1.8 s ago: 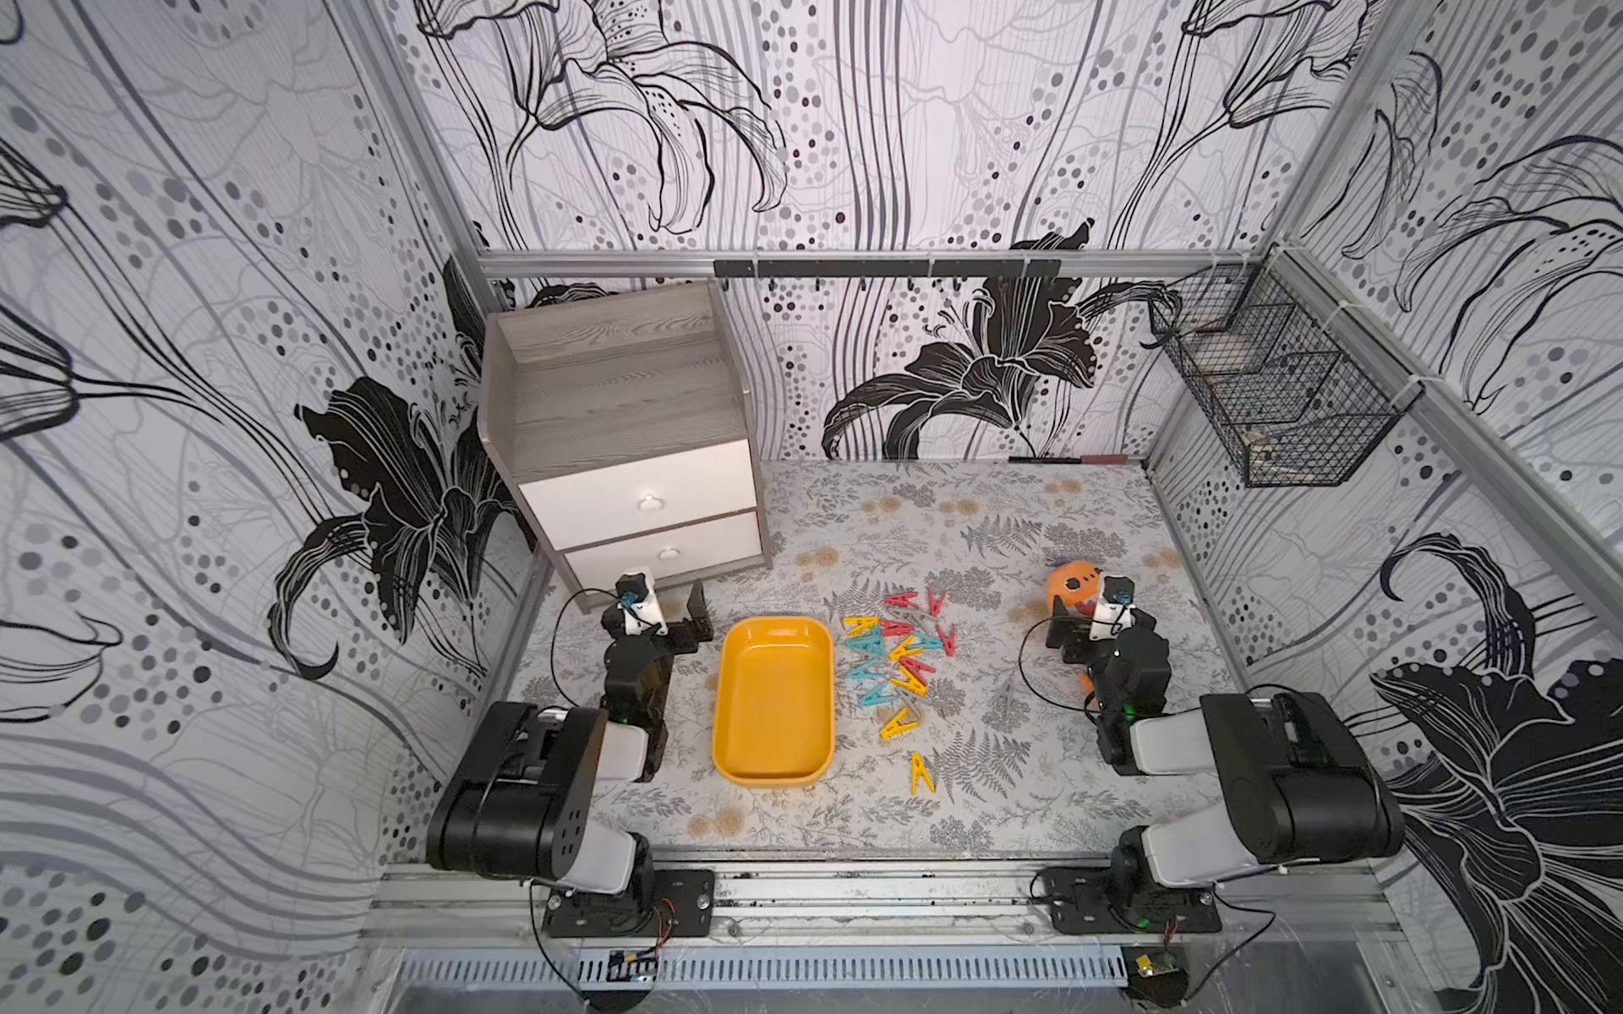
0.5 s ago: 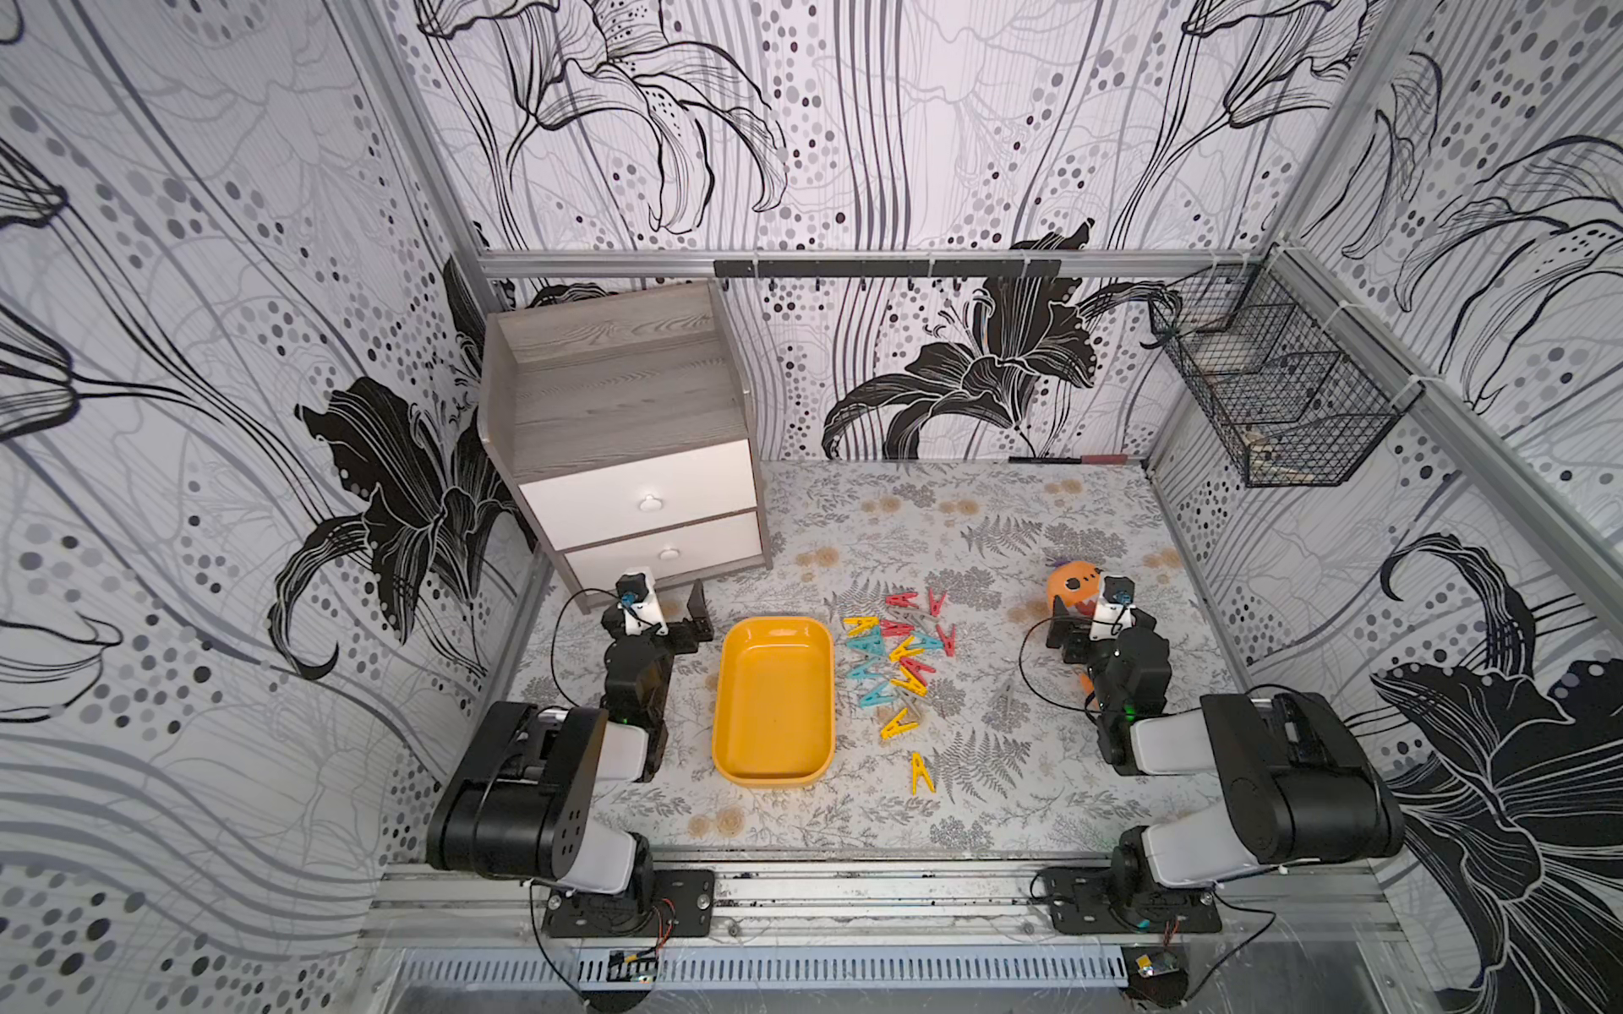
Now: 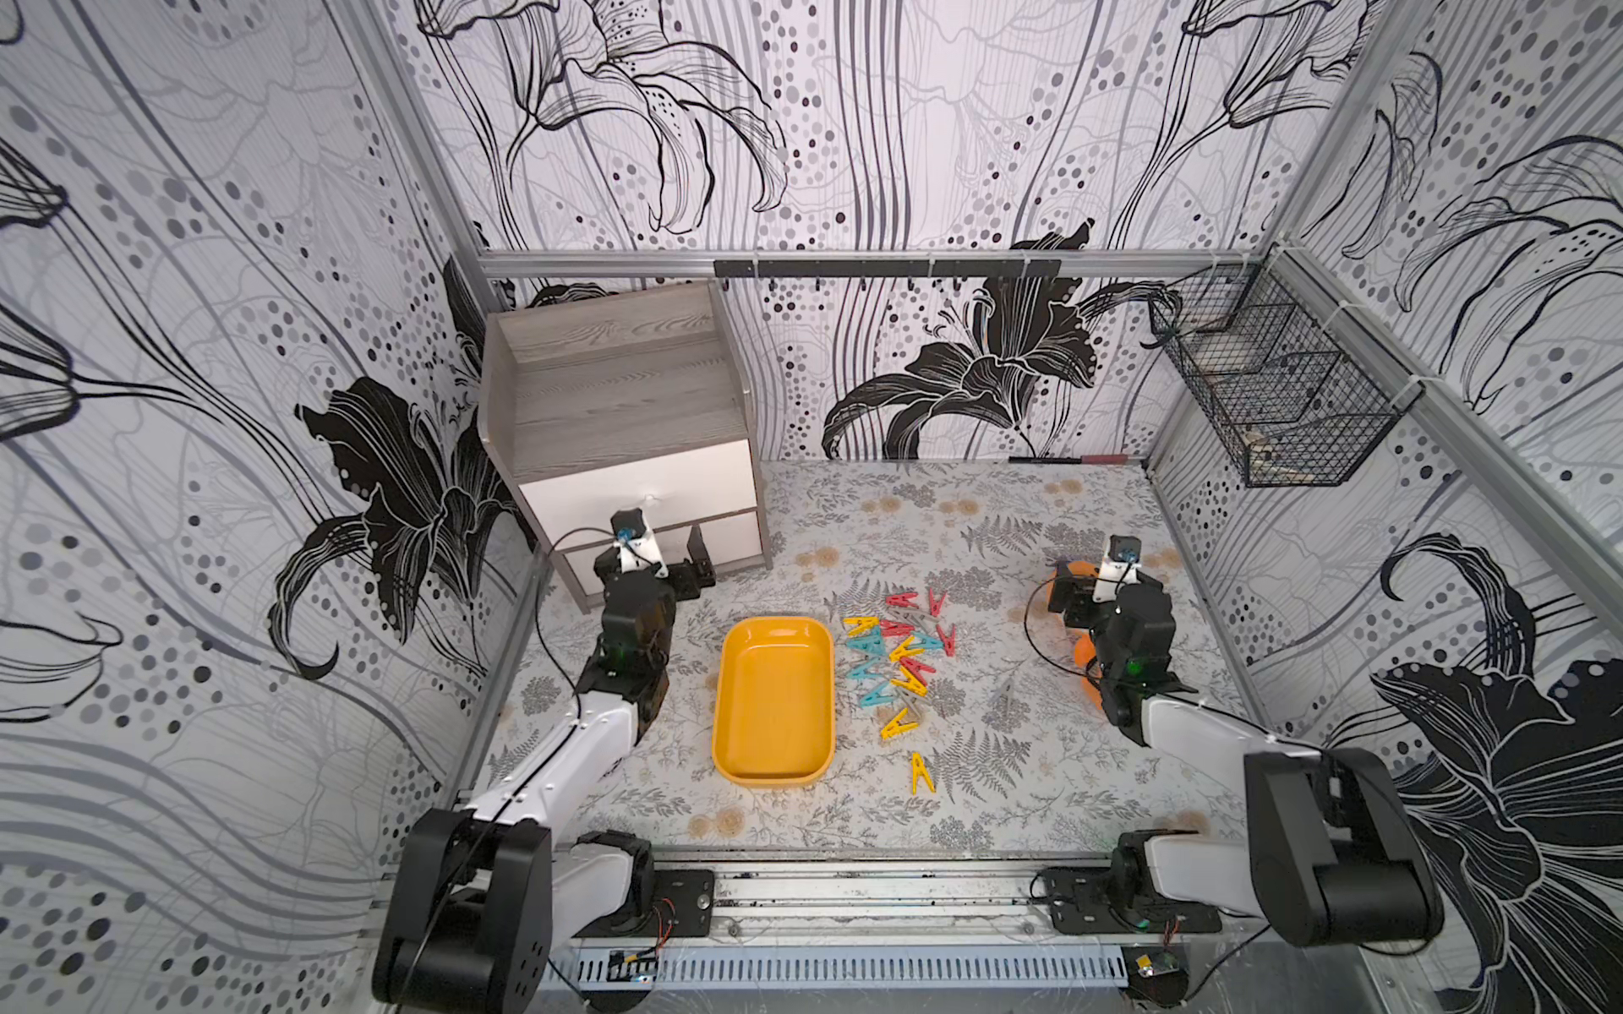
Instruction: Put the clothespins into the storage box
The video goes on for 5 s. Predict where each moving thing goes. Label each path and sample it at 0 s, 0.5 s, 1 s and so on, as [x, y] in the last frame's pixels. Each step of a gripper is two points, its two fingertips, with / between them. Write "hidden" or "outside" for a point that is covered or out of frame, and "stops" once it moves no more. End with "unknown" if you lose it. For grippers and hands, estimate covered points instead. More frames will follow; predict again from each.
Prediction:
gray clothespin: [1004, 717] [1004, 717] hidden hidden hidden hidden hidden hidden hidden [817, 657] [817, 657]
robot's left gripper: [627, 536]/[692, 526] [653, 593]/[712, 573] [648, 627]/[710, 606] [655, 626]/[717, 607] [671, 632]/[735, 619] [661, 639]/[724, 623] [619, 639]/[678, 608] [617, 630]/[676, 598] [616, 623]/[675, 591] [630, 620]/[689, 590] [694, 642]/[756, 631]
robot's right gripper: [1058, 564]/[1121, 569] [1014, 630]/[1056, 636] [1008, 714]/[1028, 718] [1001, 710]/[1014, 713] [1001, 683]/[1004, 684] [836, 647]/[838, 646] [776, 667]/[779, 666] [818, 656]/[821, 655] [823, 664]/[826, 662] [832, 640]/[851, 631] [937, 765]/[958, 757]

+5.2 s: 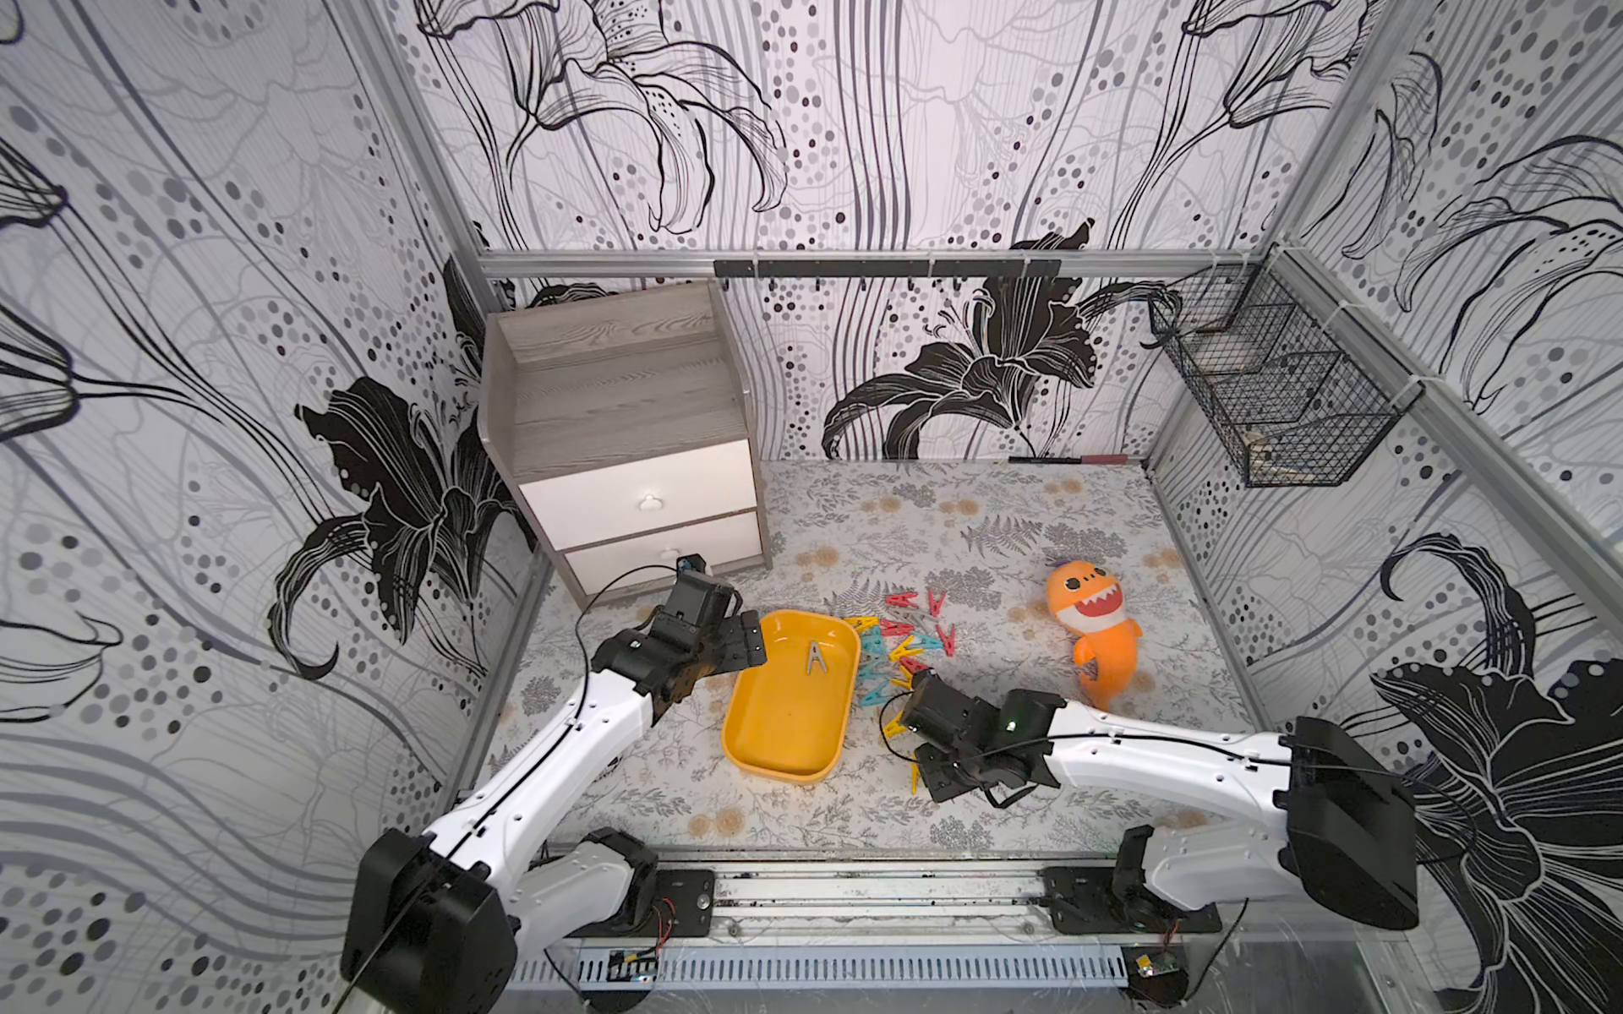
yellow clothespin: [921, 773] hidden hidden hidden hidden hidden [791, 659] [784, 662] [763, 669] stops
robot's left gripper: [699, 644]/[758, 635] [698, 645]/[758, 637] [686, 645]/[749, 631] [617, 649]/[673, 611] [621, 651]/[675, 610] [622, 649]/[677, 610] [628, 640]/[683, 603] stops
robot's right gripper: [927, 779]/[945, 771] [929, 784]/[931, 783] [871, 695]/[872, 694] [798, 683]/[799, 682] [800, 664]/[801, 663] [796, 664]/[810, 657] [845, 652]/[873, 646] [836, 654]/[850, 651] [818, 648]/[830, 643] [843, 642]/[871, 632] [915, 725]/[938, 713]

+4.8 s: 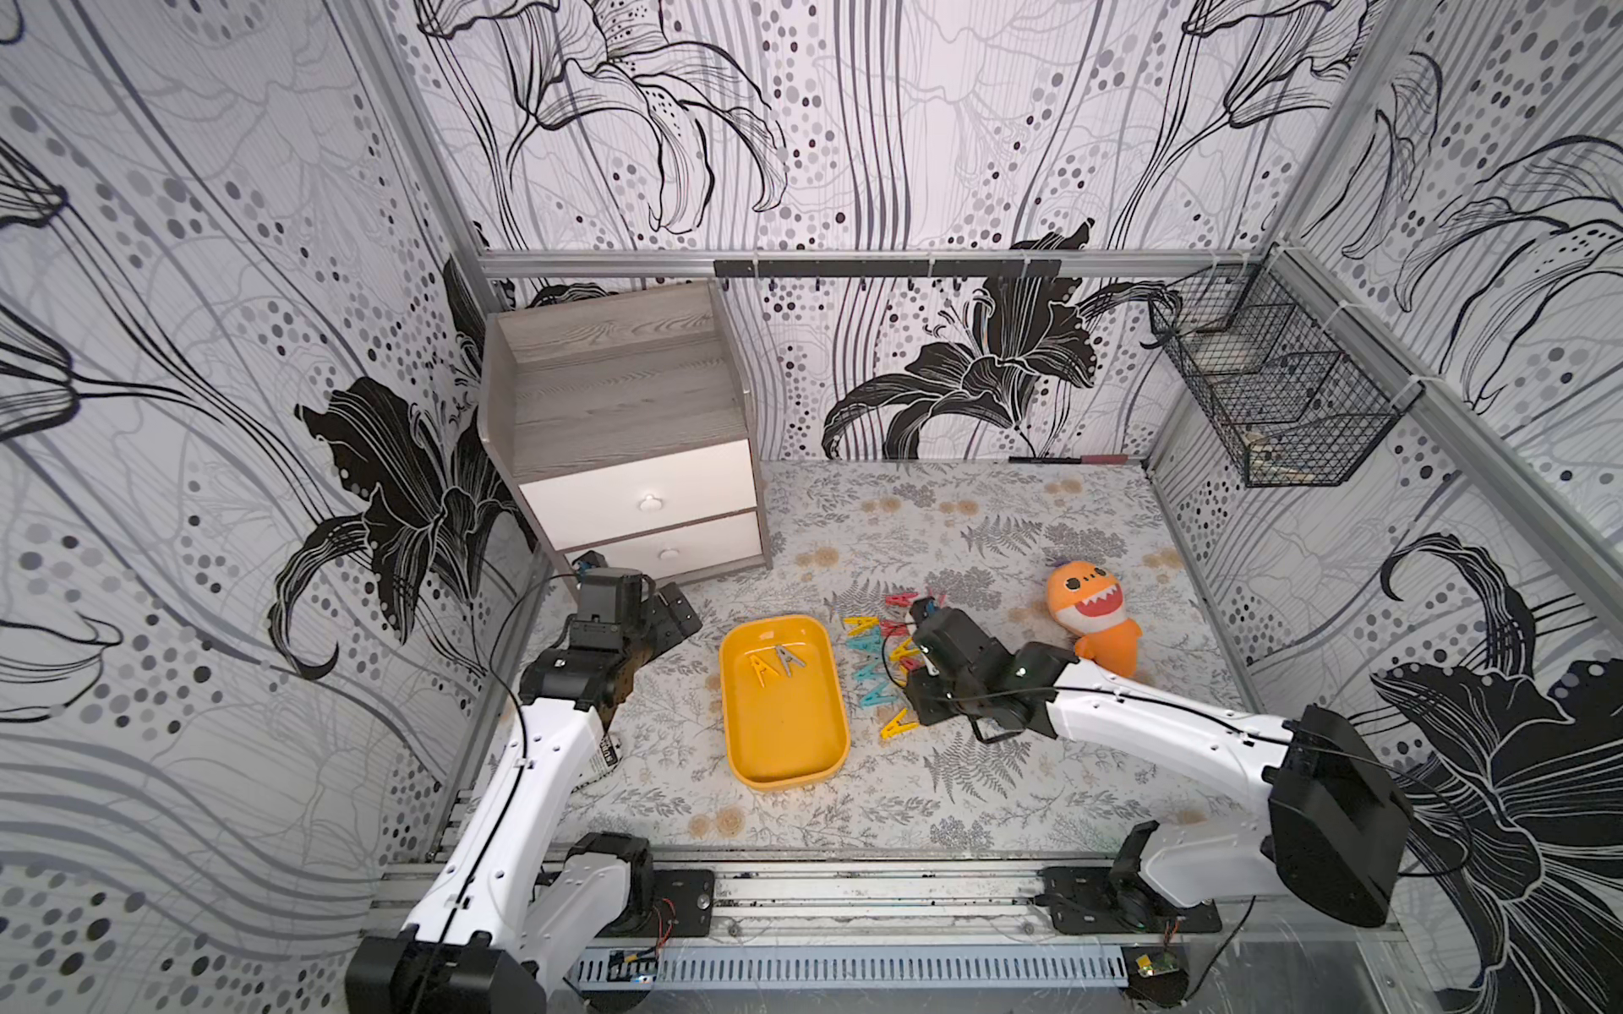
robot's right gripper: [907, 697]/[928, 690] [905, 733]/[927, 717] [891, 736]/[907, 717] [888, 740]/[900, 725] [881, 759]/[895, 740] [886, 759]/[891, 752] [894, 728]/[896, 726] [787, 671]/[789, 670] [777, 701]/[779, 699] stops

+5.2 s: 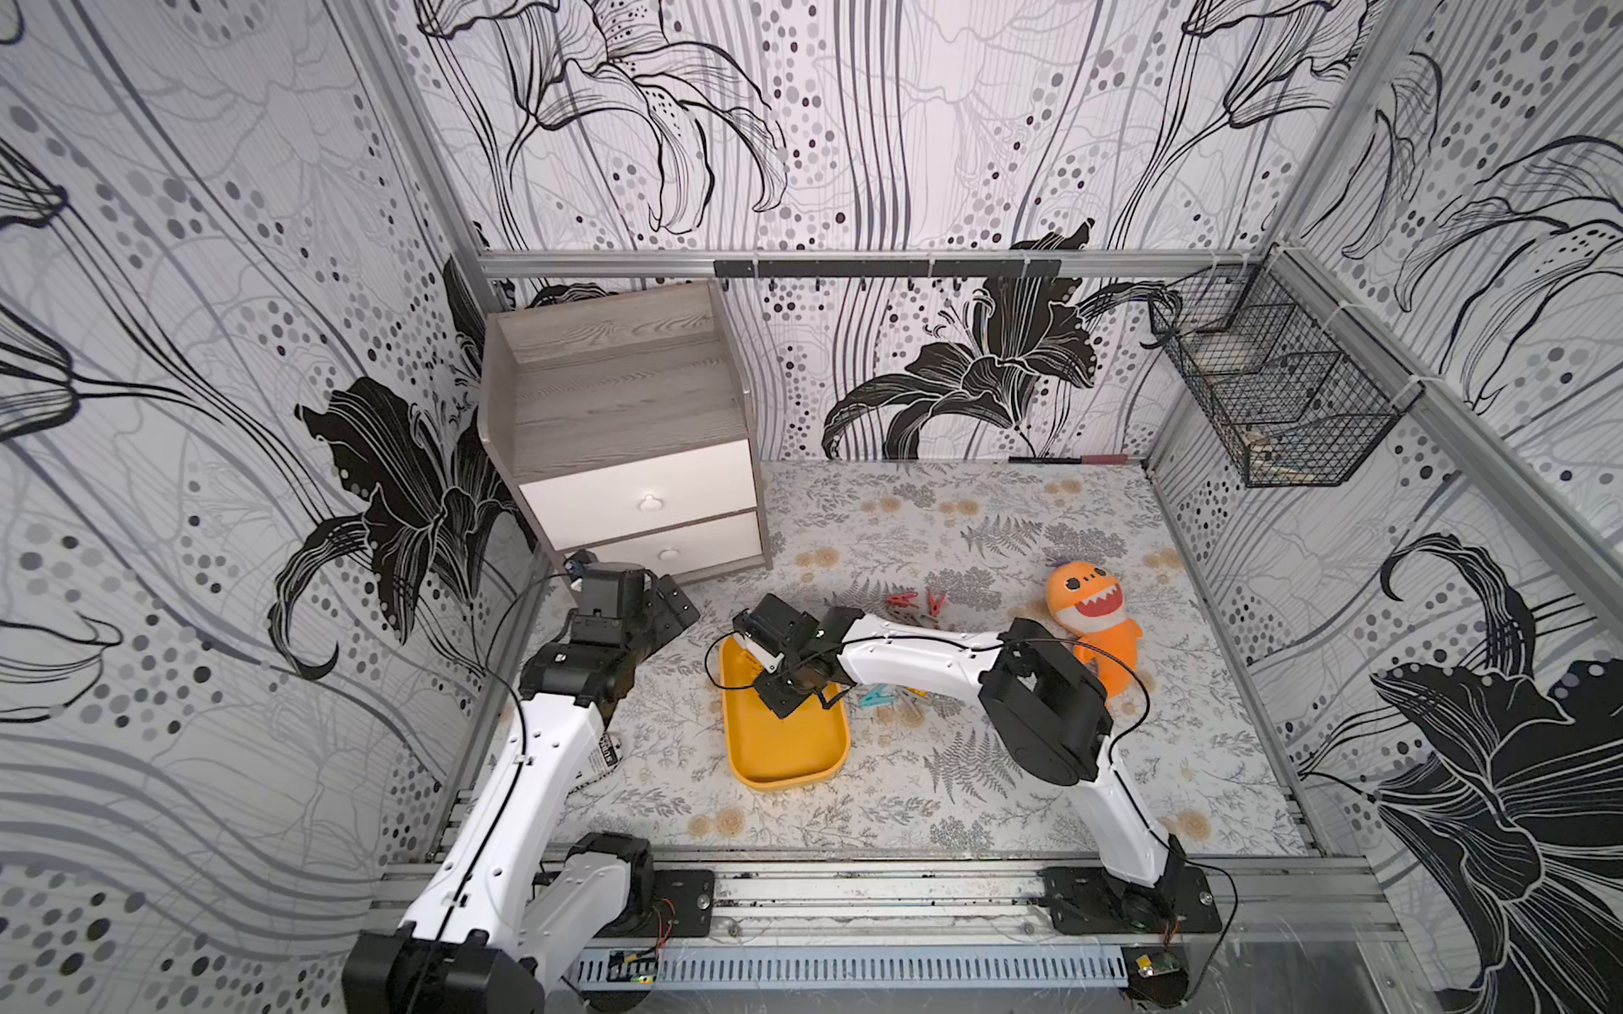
gray clothespin: [908, 702] [908, 702] [908, 702] [908, 702] hidden hidden hidden hidden hidden [771, 669] [771, 669]
robot's right gripper: [772, 695]/[779, 689] [770, 698]/[773, 695] [750, 706]/[757, 699] [794, 692]/[815, 674] [913, 719]/[928, 712] [908, 713]/[913, 711] [902, 671]/[904, 670] [792, 670]/[794, 669] [779, 693]/[781, 692] [765, 676]/[779, 668] [846, 645]/[860, 639]

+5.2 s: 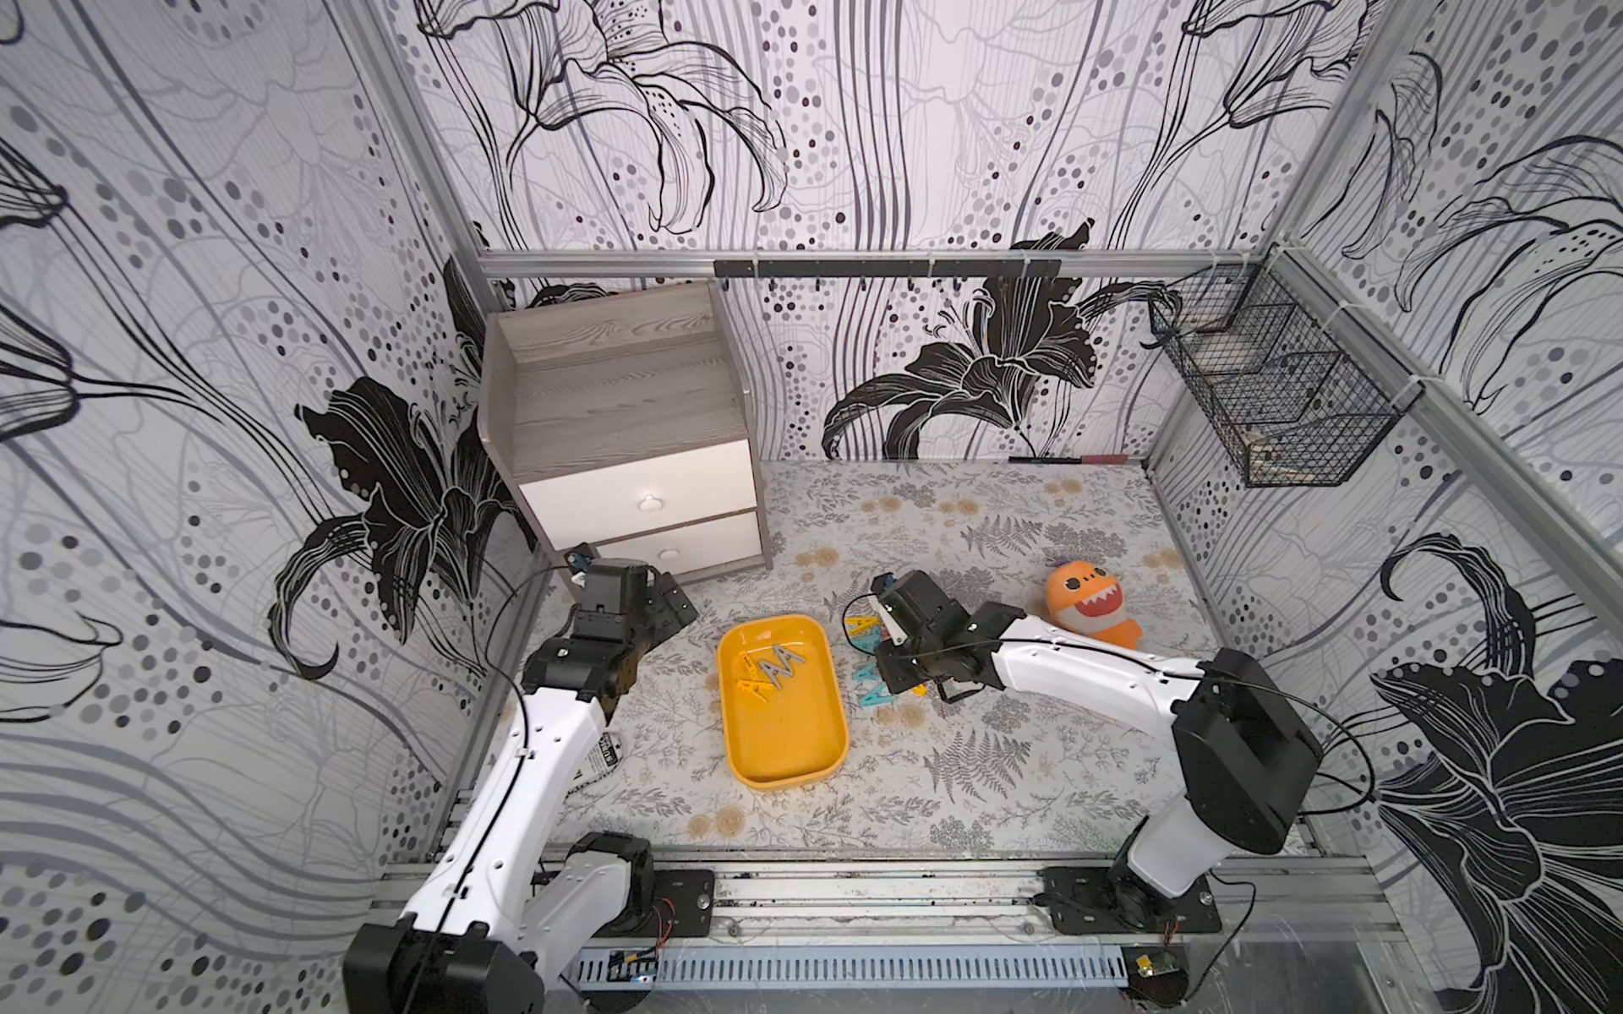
teal clothespin: [875, 697] [875, 697] [875, 697] [876, 695] hidden hidden hidden hidden hidden hidden [806, 657]
robot's right gripper: [879, 670]/[893, 664] [876, 705]/[895, 689] [875, 714]/[890, 694] [877, 712]/[880, 708] [869, 677]/[871, 675] [783, 677]/[784, 675] [805, 690]/[807, 689] [807, 675]/[810, 674] [796, 669]/[813, 665] [879, 632]/[897, 629] [889, 683]/[904, 672]

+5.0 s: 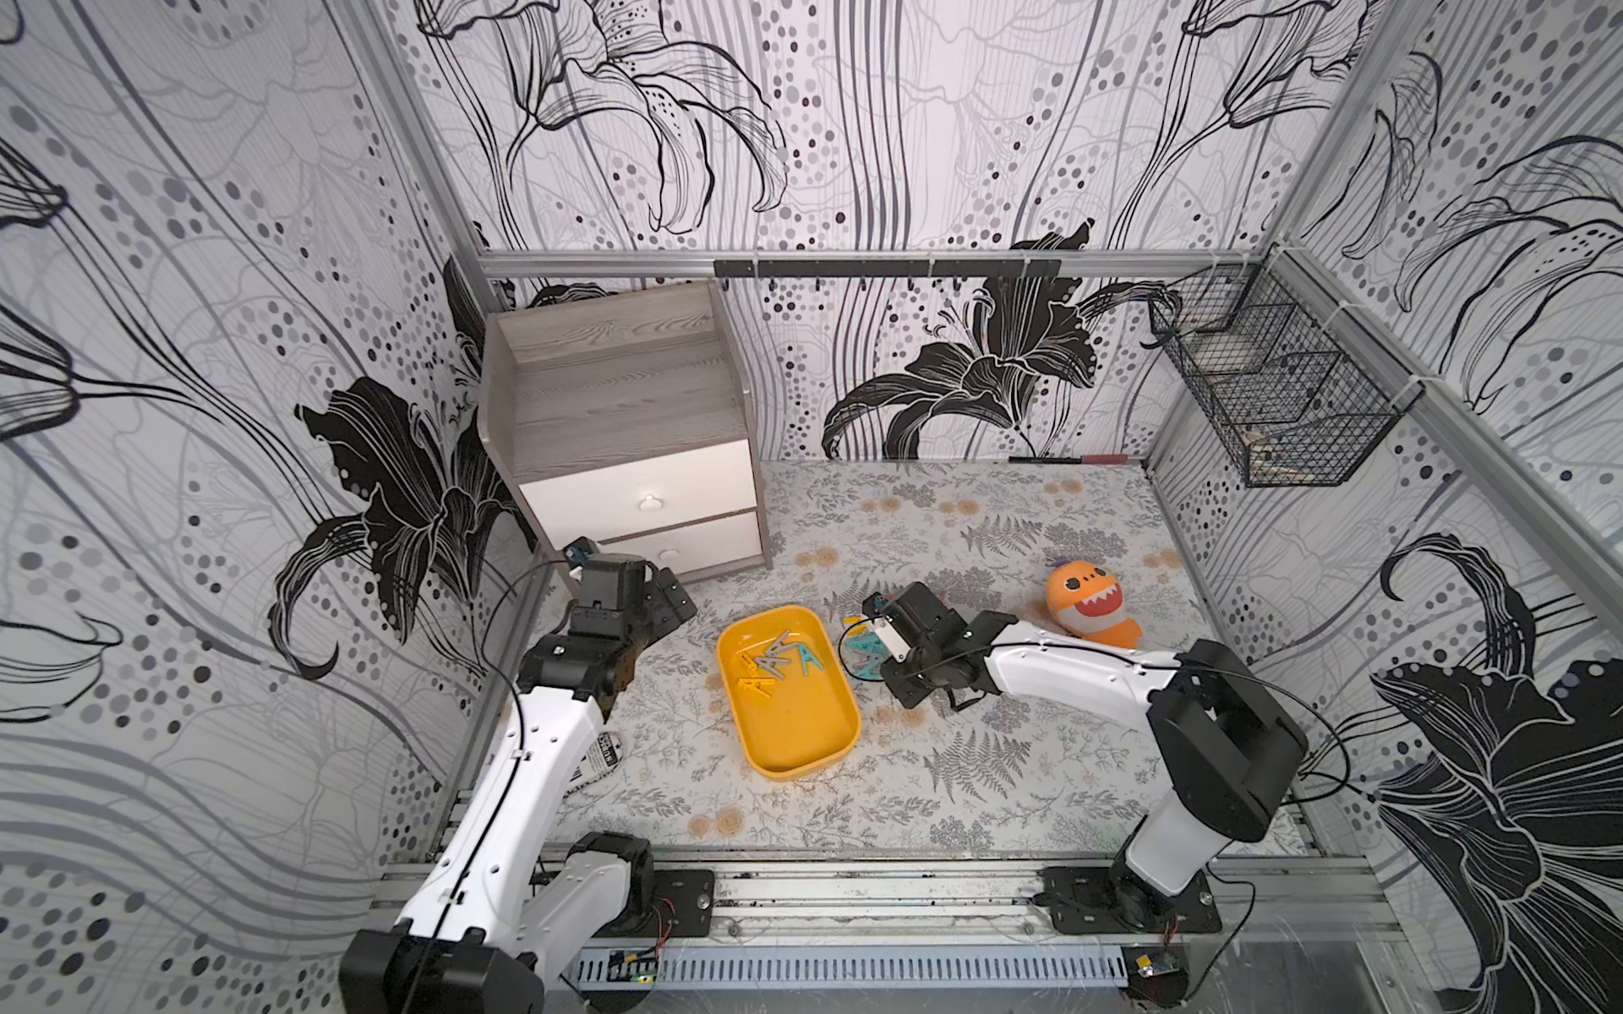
yellow clothespin: hidden hidden [917, 699] [918, 697] hidden hidden [817, 692] stops
robot's left gripper: [618, 623]/[677, 588] [617, 625]/[676, 590] [617, 625]/[676, 591] [617, 625]/[676, 591] [619, 624]/[678, 590] [619, 624]/[678, 590] [619, 624]/[677, 590] [619, 624]/[677, 590] [629, 626]/[688, 594] [651, 639]/[711, 612] [656, 643]/[716, 617]
robot's right gripper: [888, 682]/[902, 671] [887, 693]/[898, 681] [891, 689]/[893, 687] [886, 656]/[887, 655] [791, 662]/[792, 660] [793, 695]/[795, 694] [794, 676]/[802, 669] [840, 625]/[850, 619] [922, 678]/[934, 673] [917, 682]/[926, 678] [918, 663]/[921, 662]

